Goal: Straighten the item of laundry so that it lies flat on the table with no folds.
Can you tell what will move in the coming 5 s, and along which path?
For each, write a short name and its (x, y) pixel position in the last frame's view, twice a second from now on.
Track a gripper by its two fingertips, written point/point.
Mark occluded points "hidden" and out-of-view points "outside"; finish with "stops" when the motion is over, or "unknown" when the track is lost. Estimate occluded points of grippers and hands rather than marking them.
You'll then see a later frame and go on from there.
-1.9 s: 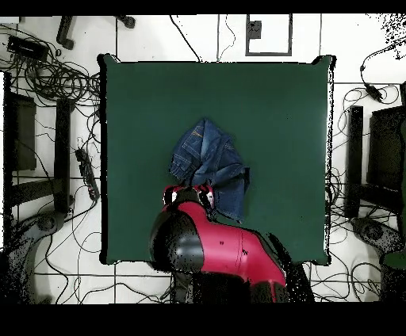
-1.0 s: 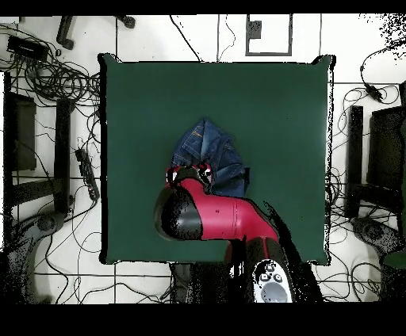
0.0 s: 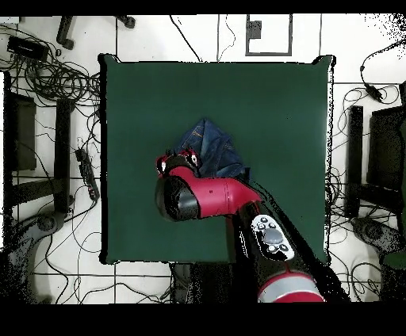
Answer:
gripper: (173, 150)/(186, 147) (169, 156)/(181, 152) (170, 163)/(181, 159) (180, 170)/(192, 166) (190, 173)/(201, 169) (189, 171)/(201, 168) (189, 170)/(200, 168) (191, 170)/(199, 169) (191, 170)/(199, 169) (192, 170)/(198, 169) (194, 173)/(194, 173)

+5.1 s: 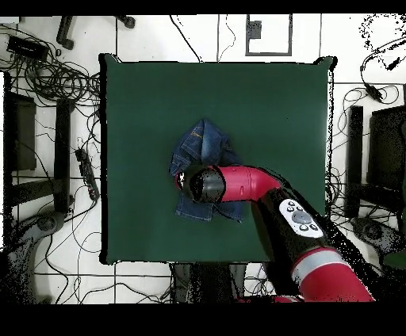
blue denim shorts: (209, 172) (209, 172) (209, 172) (209, 172) (209, 172) (211, 172) (213, 171) (214, 171) (215, 171) (216, 171) (218, 171)
gripper: (193, 174)/(193, 174) (188, 177)/(188, 177) (175, 180)/(175, 180) (163, 183)/(173, 179) (169, 181)/(179, 175) (179, 176)/(188, 169) (187, 174)/(197, 167) (189, 173)/(198, 167) (193, 174)/(202, 168) (198, 176)/(206, 169) (202, 176)/(210, 169)

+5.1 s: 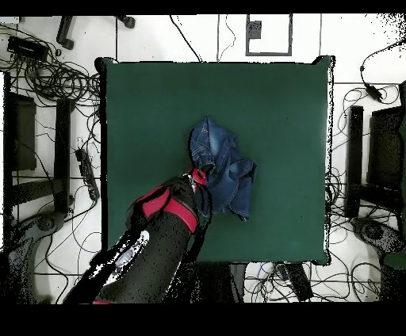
gripper: (204, 175)/(211, 168) (203, 172)/(211, 166) (202, 171)/(210, 166) (205, 171)/(213, 165) (208, 163)/(217, 157) (208, 161)/(217, 155) (209, 158)/(221, 154) (202, 162)/(213, 159) (183, 164)/(195, 161) (171, 168)/(183, 164) (155, 177)/(165, 171)

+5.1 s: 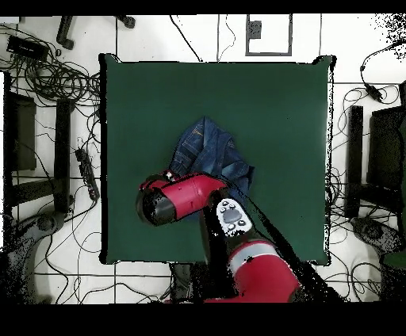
gripper: (155, 178)/(165, 172) (167, 180)/(176, 173) (175, 174)/(184, 167) (181, 171)/(190, 164) (183, 167)/(193, 160) (189, 167)/(199, 161) (192, 166)/(202, 161) (191, 158)/(202, 154) (182, 162)/(194, 157) (176, 164)/(188, 160) (162, 168)/(173, 162)

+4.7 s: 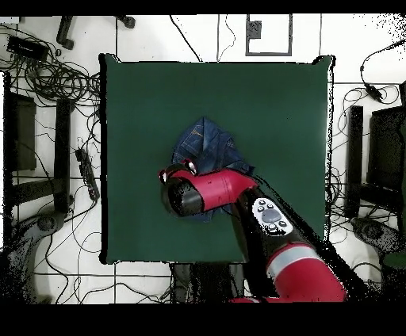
gripper: (172, 165)/(183, 160) (158, 170)/(169, 164) (157, 173)/(168, 167) (160, 172)/(171, 167) (159, 173)/(170, 167) (163, 170)/(174, 164) (165, 168)/(175, 162) (165, 168)/(175, 162) (171, 167)/(182, 161) (181, 163)/(191, 157) (187, 163)/(197, 157)

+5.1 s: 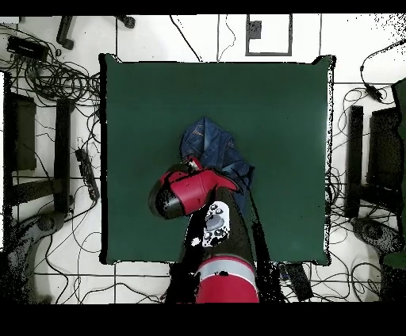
blue denim shorts: (213, 172) (214, 172) (214, 172) (214, 172) (214, 172) (211, 172) (206, 171) (200, 172) (192, 174) (183, 179) (177, 184)
gripper: (188, 164)/(198, 158) (193, 167)/(203, 162) (195, 164)/(197, 163) (195, 163)/(196, 163) (194, 162)/(194, 162) (174, 162)/(175, 162) (170, 165)/(171, 165) (167, 167)/(168, 167) (160, 176)/(160, 176) (151, 189)/(151, 188) (150, 191)/(150, 191)

